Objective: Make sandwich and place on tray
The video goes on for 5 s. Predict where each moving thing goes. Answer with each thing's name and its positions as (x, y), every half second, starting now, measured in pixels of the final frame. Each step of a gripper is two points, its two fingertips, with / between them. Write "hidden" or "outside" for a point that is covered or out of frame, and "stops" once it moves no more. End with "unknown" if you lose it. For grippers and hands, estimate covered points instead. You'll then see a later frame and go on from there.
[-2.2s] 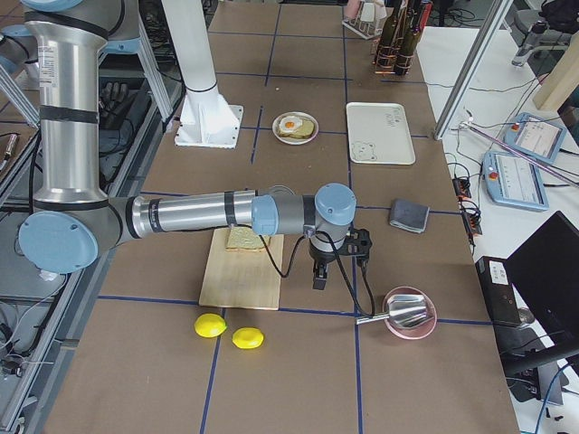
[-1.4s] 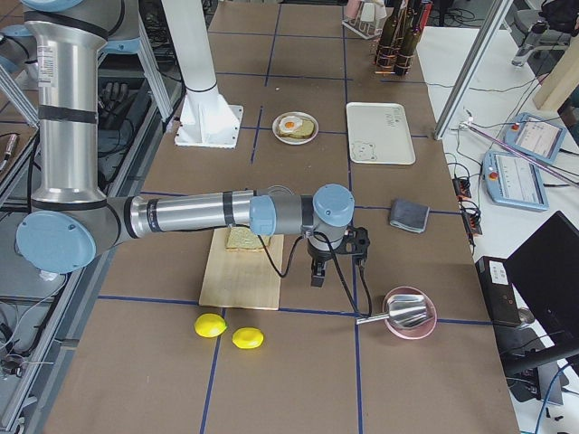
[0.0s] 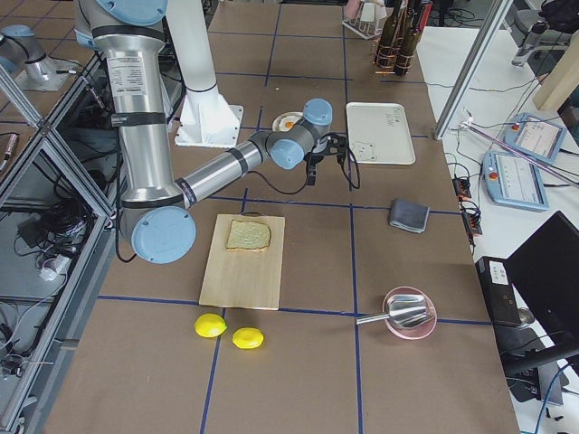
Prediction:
robot's right gripper: (311, 164)/(310, 186) (296, 165)/(292, 185) (274, 195)/(270, 216) (264, 215)/(259, 238) (255, 228)/(250, 250) (252, 236)/(247, 254) (248, 241)/(246, 252) (247, 243)/(246, 247) (247, 241)/(247, 245) (246, 239)/(246, 241) (258, 213)/(258, 215)

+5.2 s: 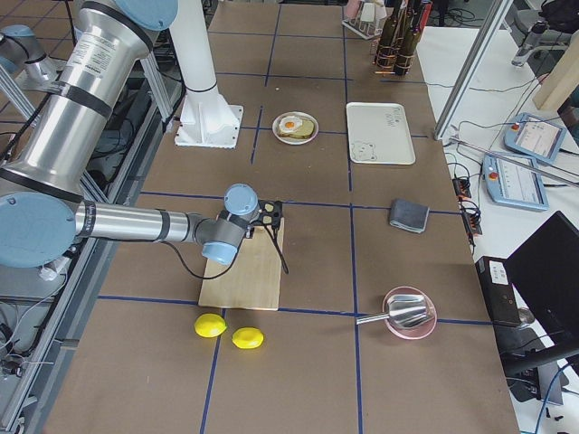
plain bread slice: hidden (291, 146) hidden hidden (297, 124) stops
robot's left gripper: outside/(326, 2) outside/(326, 2) outside/(326, 2) outside/(326, 3) outside/(326, 3) outside/(326, 3) outside/(326, 3) (331, 2)/(325, 6) (325, 28)/(322, 31) (305, 73)/(304, 77) (289, 100)/(289, 105)
robot's right gripper: (269, 194)/(269, 196) (292, 154)/(292, 156) (300, 129)/(300, 131) (300, 126)/(300, 127) (295, 126)/(295, 128) (295, 127)/(295, 128) (295, 127)/(295, 129) (296, 121)/(294, 134) (302, 112)/(299, 132) (304, 131)/(298, 152) (298, 145)/(294, 166)

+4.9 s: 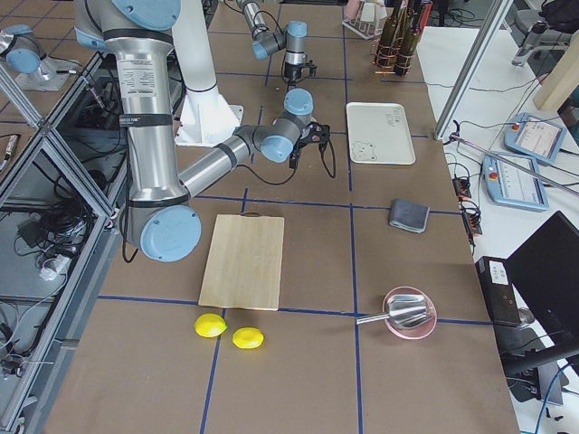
plain bread slice: (297, 125) (297, 125) (297, 125) (299, 124) (307, 121) (315, 117) (335, 119) (358, 123) (373, 125) stops
round white plate: (295, 128) (295, 128) (295, 128) (297, 127) (305, 124) (313, 122) (333, 124) (355, 128) (371, 130) stops
bread slice with fried egg: hidden hidden hidden hidden hidden (316, 122) (334, 125) (357, 129) (372, 131) stops
robot's left gripper: (290, 98)/(289, 103) (288, 107)/(288, 110) (291, 111)/(291, 113) (294, 114)/(294, 116) (295, 115)/(295, 116) (303, 111)/(303, 111) (338, 106)/(339, 106) (356, 117)/(356, 117) (360, 118)/(360, 118) (363, 116)/(364, 116) (363, 89)/(368, 89)
robot's right gripper: (299, 145)/(294, 166) (298, 147)/(294, 168) (298, 149)/(294, 170) (298, 149)/(293, 170) (298, 149)/(293, 170) (296, 149)/(291, 171) (291, 152)/(287, 173) (287, 156)/(283, 178) (287, 154)/(283, 177) (287, 154)/(283, 176) (290, 157)/(286, 179)

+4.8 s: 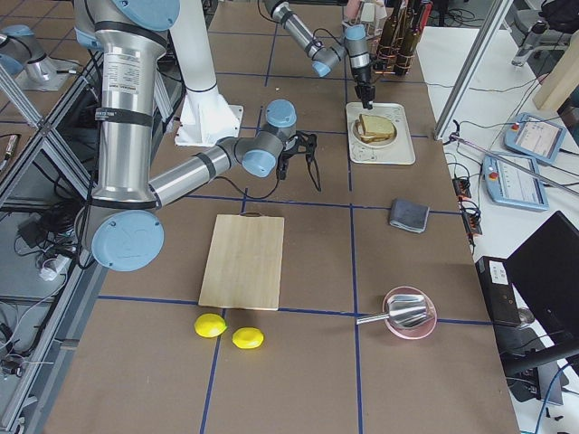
robot's left gripper: (366, 105)/(370, 106) (356, 67)/(360, 67) (349, 26)/(347, 29) outside outside outside outside stops
robot's right gripper: (287, 154)/(283, 176) (300, 169)/(295, 191) (313, 198)/(311, 223) (312, 217)/(313, 245) (310, 231)/(311, 260) (310, 242)/(311, 272) (312, 243)/(314, 273) (320, 243)/(322, 273) (323, 240)/(325, 270) (325, 238)/(327, 268) (324, 241)/(323, 271)

